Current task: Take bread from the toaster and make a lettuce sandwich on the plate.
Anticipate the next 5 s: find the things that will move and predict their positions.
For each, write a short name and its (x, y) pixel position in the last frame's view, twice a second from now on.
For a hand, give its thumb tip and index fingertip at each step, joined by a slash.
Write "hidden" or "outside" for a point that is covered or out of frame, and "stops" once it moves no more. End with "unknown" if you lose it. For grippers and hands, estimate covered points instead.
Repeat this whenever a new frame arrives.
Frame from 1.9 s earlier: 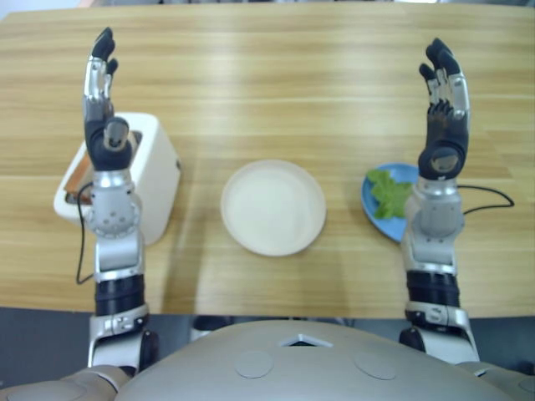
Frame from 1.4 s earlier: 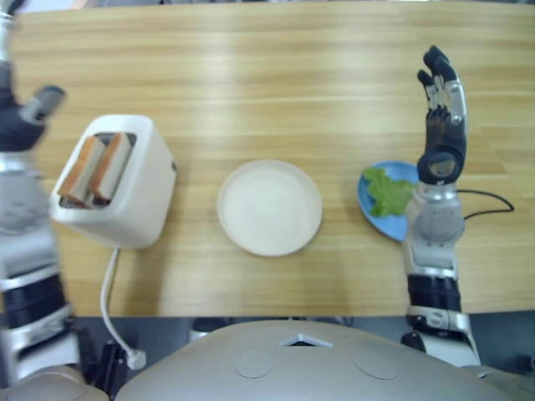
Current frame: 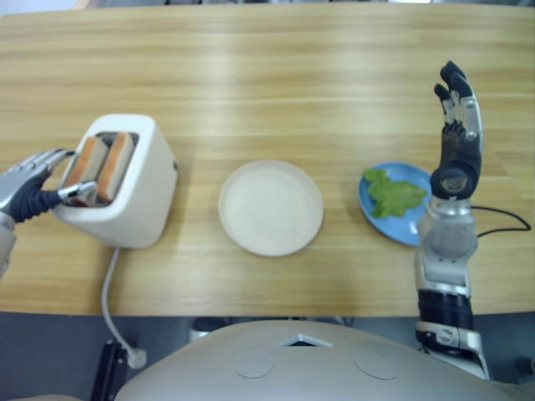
white bread slice: (87, 174) (92, 172) (91, 152) (81, 121) (126, 90) (231, 113) (268, 179) (285, 209) (286, 218) stops
beige plate: (273, 207) (273, 207) (273, 207) (273, 207) (273, 207) (273, 207) (274, 207) (275, 213) (277, 225) stops
left robot hand: (94, 186)/(73, 152) (96, 194)/(84, 156) (87, 155)/(69, 133) (70, 112)/(47, 100) (117, 91)/(99, 71) (225, 130)/(224, 100) (257, 199)/(265, 178) (270, 244)/(285, 213) (278, 245)/(295, 185) (275, 215)/(283, 140) (259, 193)/(257, 109)
right robot hand: (453, 182)/(456, 74) (459, 183)/(461, 74) (460, 183)/(463, 73) (461, 184)/(464, 73) (460, 178)/(465, 68) (461, 168)/(469, 61) (466, 166)/(474, 61) (473, 167)/(479, 62) (444, 160)/(447, 79) (409, 188)/(419, 150) (381, 209)/(382, 169)

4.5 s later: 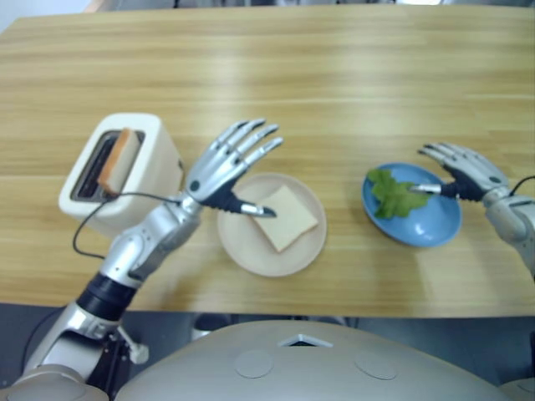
green lettuce leaf: (395, 195) (399, 195) (411, 186) (423, 175) (413, 162) (311, 172) (281, 197) (287, 210) (277, 216) (262, 231) (263, 230)
blue plate: (410, 205) (415, 205) (433, 203) (447, 204) (444, 208) stops
left robot hand: (275, 215)/(283, 140) (259, 193)/(257, 109) (255, 193)/(252, 110) (252, 192)/(249, 111) (253, 189)/(248, 108) (243, 167)/(232, 85) (237, 159)/(223, 76) (236, 162)/(223, 79) (240, 165)/(229, 83) (244, 166)/(234, 84) (232, 158)/(217, 71)
right robot hand: (409, 188)/(419, 150) (381, 209)/(382, 169) (392, 200)/(389, 171) (401, 187)/(394, 169) (383, 170)/(373, 155) (289, 188)/(277, 171) (262, 216)/(249, 197) (266, 234)/(253, 206) (258, 250)/(234, 197) (257, 255)/(234, 202) (274, 236)/(255, 178)

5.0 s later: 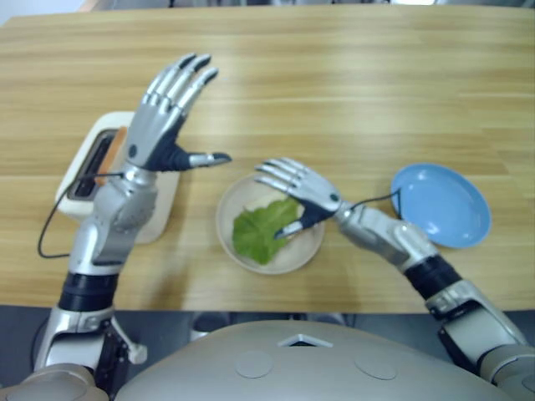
white bread slice: (120, 163) (118, 163) (116, 163) (113, 153) (110, 141) (114, 118) (186, 114) (275, 172) (289, 191) (286, 207) (280, 213)
left robot hand: (232, 158)/(217, 71) (187, 174)/(166, 109) (142, 190)/(116, 147) (124, 169)/(99, 138) (113, 140)/(92, 117) (110, 107)/(93, 87) (185, 117)/(175, 89) (271, 187)/(277, 164) (281, 210)/(294, 194) (277, 227)/(291, 212) (273, 235)/(286, 222)
right robot hand: (274, 236)/(255, 178) (313, 219)/(306, 154) (351, 201)/(356, 129) (356, 197)/(363, 125) (353, 198)/(359, 126) (350, 197)/(355, 126) (343, 193)/(344, 120) (329, 201)/(320, 131) (319, 219)/(301, 160) (314, 235)/(295, 183) (309, 250)/(285, 196)

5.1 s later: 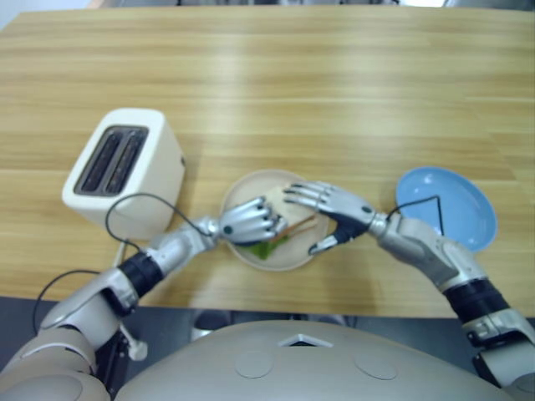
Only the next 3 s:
white bread slice: (282, 215) (282, 214) (281, 212) (280, 213) (280, 213) (280, 210) (281, 196)
white bread slice: (279, 214) (276, 216) (274, 213) (274, 215) (274, 215) (274, 212) (275, 197)
green lettuce leaf: (263, 227) (262, 226) (262, 224) (261, 225) (261, 225) (261, 222) (262, 206)
beige plate: (274, 220) (274, 219) (275, 217) (273, 218) (273, 218) (273, 215) (275, 198)
left robot hand: (273, 236)/(285, 224) (269, 239)/(284, 216) (246, 248)/(267, 180) (208, 258)/(222, 207) (215, 282)/(219, 263) (227, 268)/(231, 254) (236, 235)/(240, 217)
right robot hand: (308, 252)/(283, 199) (305, 259)/(280, 213) (313, 249)/(291, 197) (354, 231)/(335, 161) (349, 277)/(334, 250) (315, 275)/(306, 258) (314, 252)/(303, 218)

